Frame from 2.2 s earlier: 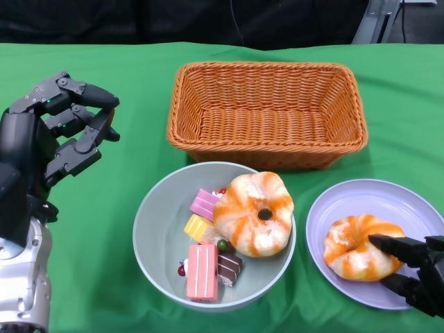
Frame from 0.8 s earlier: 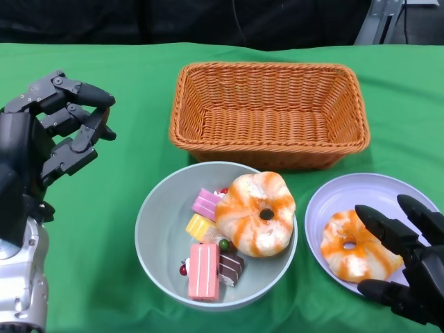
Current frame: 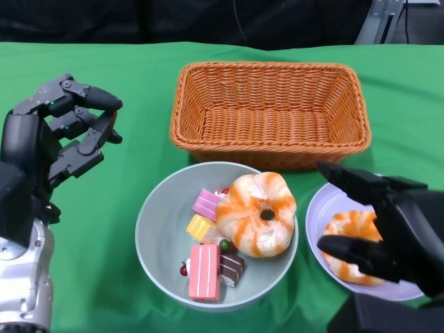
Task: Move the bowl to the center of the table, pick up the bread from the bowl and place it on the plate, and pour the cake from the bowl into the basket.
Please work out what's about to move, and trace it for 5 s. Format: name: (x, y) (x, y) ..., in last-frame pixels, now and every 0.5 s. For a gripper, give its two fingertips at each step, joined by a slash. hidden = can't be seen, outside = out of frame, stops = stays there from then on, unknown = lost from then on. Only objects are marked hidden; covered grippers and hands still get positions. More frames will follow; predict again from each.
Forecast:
left robot hand: (113, 111)/(121, 104) (121, 112)/(129, 106) (125, 110)/(133, 104) (130, 108)/(140, 102) (134, 107)/(147, 101) (139, 109)/(151, 103) (141, 110)/(153, 104) (143, 112)/(155, 106) (143, 117)/(154, 112) stops
right robot hand: (318, 243)/(318, 166) (307, 214)/(300, 148) (292, 196)/(284, 135) (284, 191)/(278, 133) (271, 203)/(267, 147) (264, 212)/(265, 162) (261, 215)/(263, 167) (260, 215)/(260, 167) (262, 216)/(257, 170) (263, 215)/(259, 170) (255, 213)/(250, 170)

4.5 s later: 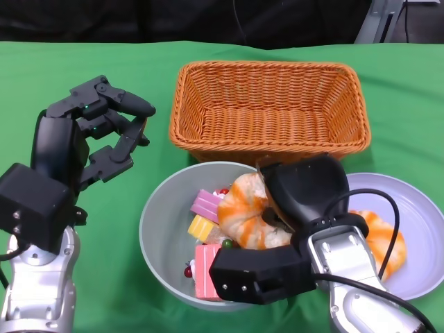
plump round bread: (257, 214) (251, 213) (248, 212) (244, 207) (239, 199) (244, 191) (289, 182) (334, 173) (363, 188) (381, 218) (396, 241)
left robot hand: (144, 117)/(154, 111) (145, 117)/(156, 111) (146, 117)/(157, 112) (145, 119)/(158, 114) (144, 122)/(159, 117) (143, 124)/(159, 119) (140, 124)/(155, 120) (137, 125)/(152, 120) (134, 124)/(149, 119) (132, 123)/(147, 118) (130, 123)/(145, 118)
right robot hand: (263, 215)/(259, 170) (255, 213)/(250, 170) (251, 209)/(242, 170) (247, 203)/(236, 165) (242, 197)/(230, 158) (248, 190)/(235, 150) (294, 182)/(288, 139) (341, 174)/(340, 128) (368, 188)/(373, 143) (382, 217)/(392, 174) (393, 239)/(407, 198)

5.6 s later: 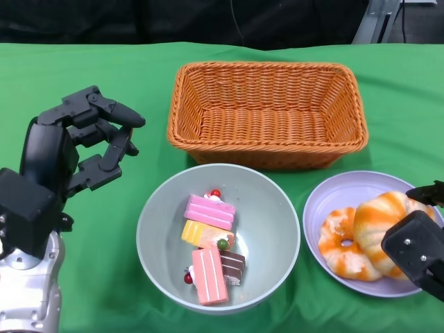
purple plate: (375, 234) (374, 223) (373, 219) stops
flat ring-shaped bread: (359, 243) (357, 231) stops
plump round bread: (396, 235) (395, 224) (394, 221) (392, 219) (386, 219) (382, 217) (384, 218) stops
left robot hand: (129, 127)/(144, 123) (129, 128)/(144, 124) (130, 128)/(144, 124) (131, 129)/(146, 124) (130, 130)/(146, 126) (130, 129)/(145, 125) (130, 129)/(145, 125) (131, 130)/(145, 125) (132, 132)/(146, 128) (132, 132)/(146, 128) (133, 136)/(147, 132)
right robot hand: (393, 234)/(407, 194) (395, 223)/(408, 185) (396, 219)/(409, 182) (395, 216)/(409, 180) (395, 214)/(416, 167) (392, 205)/(416, 155) (392, 204)/(415, 155) (393, 203)/(413, 155) (392, 198)/(411, 151) (390, 190)/(406, 143) (378, 188)/(380, 144)

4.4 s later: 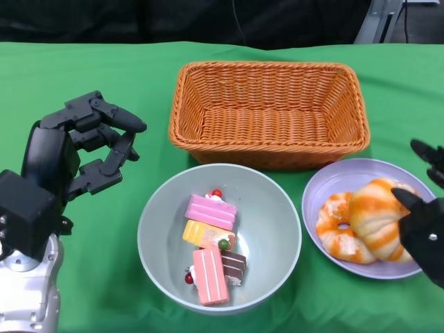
yellow cake slice: (209, 236) (209, 236) (209, 236) (209, 236) (209, 236) (209, 236) (209, 236) (209, 236) (209, 236) (211, 233) (215, 229)
salmon pink cake slice: (210, 276) (210, 276) (210, 276) (210, 276) (210, 276) (210, 276) (210, 276) (210, 276) (210, 276) (212, 273) (217, 268)
chocolate cake slice: (224, 266) (224, 266) (224, 266) (224, 266) (224, 266) (224, 266) (224, 266) (224, 266) (224, 266) (227, 263) (232, 257)
left robot hand: (132, 132)/(146, 128) (133, 135)/(147, 131) (134, 141)/(149, 137) (125, 186)/(150, 158) (108, 256)/(151, 186) (130, 300)/(178, 242) (130, 315)/(178, 293) (132, 319)/(180, 302) (142, 308)/(190, 285) (153, 303)/(200, 277) (163, 303)/(209, 276)
right robot hand: (392, 190)/(411, 143) (381, 189)/(386, 143) (383, 194)/(377, 171) (388, 192)/(381, 182) (389, 182)/(385, 172) (392, 175)/(388, 165) (384, 176)/(382, 166) (368, 185)/(362, 176) (366, 186)/(361, 178) (364, 189)/(359, 181) (362, 194)/(357, 185)

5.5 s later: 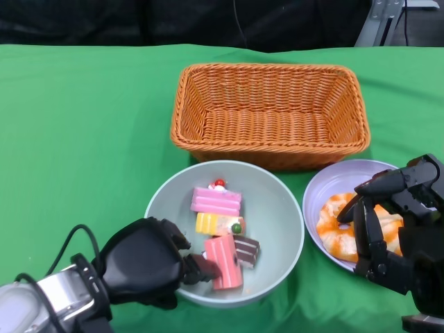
pale green bowl: (224, 234) (223, 227) (223, 221) (226, 208) (230, 195) (239, 167) (256, 118) (278, 81) (301, 70) (318, 76) (326, 78)
lilac cake slice: (216, 200) (216, 196) (216, 192) (220, 180) (225, 167) (234, 141) (249, 95) (267, 65) (283, 64) (300, 75) hidden
yellow cake slice: (219, 225) (218, 219) (217, 213) (220, 202) (225, 190) (234, 164) (248, 118) (267, 84) (291, 76) hidden hidden
salmon pink cake slice: (222, 262) (214, 258) (207, 255) (209, 244) (214, 232) (222, 206) (237, 158) (261, 120) hidden hidden hidden
chocolate cake slice: (237, 250) (236, 246) (234, 241) (239, 230) (245, 218) (256, 192) (272, 147) (291, 110) hidden hidden hidden
left robot hand: (174, 302)/(218, 274) (179, 294)/(215, 276) (184, 285)/(212, 278) (189, 275)/(213, 268) (195, 263)/(215, 255) (204, 239)/(221, 226) (218, 195)/(233, 173) (244, 158)/(260, 126) (276, 139)/(287, 87) (300, 135)/(309, 79) (310, 129)/(311, 70)
right robot hand: (361, 199)/(354, 189) (360, 200)/(354, 191) (359, 202)/(354, 193) (357, 202)/(353, 193) (355, 201)/(352, 193) (348, 206)/(345, 197) (335, 216)/(330, 207) (319, 227)/(313, 218) (302, 237)/(300, 228) (293, 242)/(293, 232) (291, 243)/(290, 234)

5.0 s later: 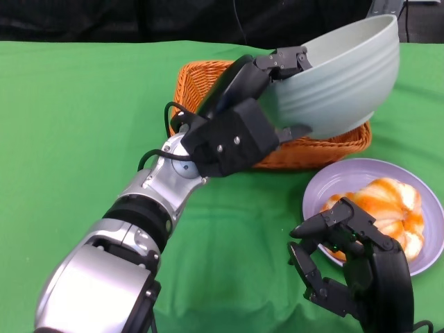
pale green bowl: (326, 78) (329, 45) (324, 40) (321, 38) (326, 41) (331, 43) (335, 45) (335, 46) (330, 43) (329, 38) (334, 22)
yellow cake slice: hidden hidden hidden hidden hidden hidden hidden (276, 119) (268, 110) stops
salmon pink cake slice: hidden hidden hidden hidden hidden hidden hidden (289, 127) (260, 131) stops
chocolate cake slice: hidden hidden hidden hidden hidden hidden hidden (302, 126) (312, 133) (315, 137) (315, 137)
left robot hand: (310, 129)/(311, 70) (326, 93)/(305, 31) (326, 78)/(295, 14) (320, 63)/(284, 6) (321, 61)/(286, 7) (323, 59)/(287, 8) (323, 55)/(287, 9) (317, 48)/(280, 15) (311, 41)/(272, 19) (312, 38)/(271, 15) (317, 34)/(274, 2)
right robot hand: (291, 243)/(290, 234) (290, 246)/(289, 239) (290, 249)/(289, 241) (287, 249)/(286, 241) (287, 249)/(285, 241) (286, 250)/(285, 241) stops

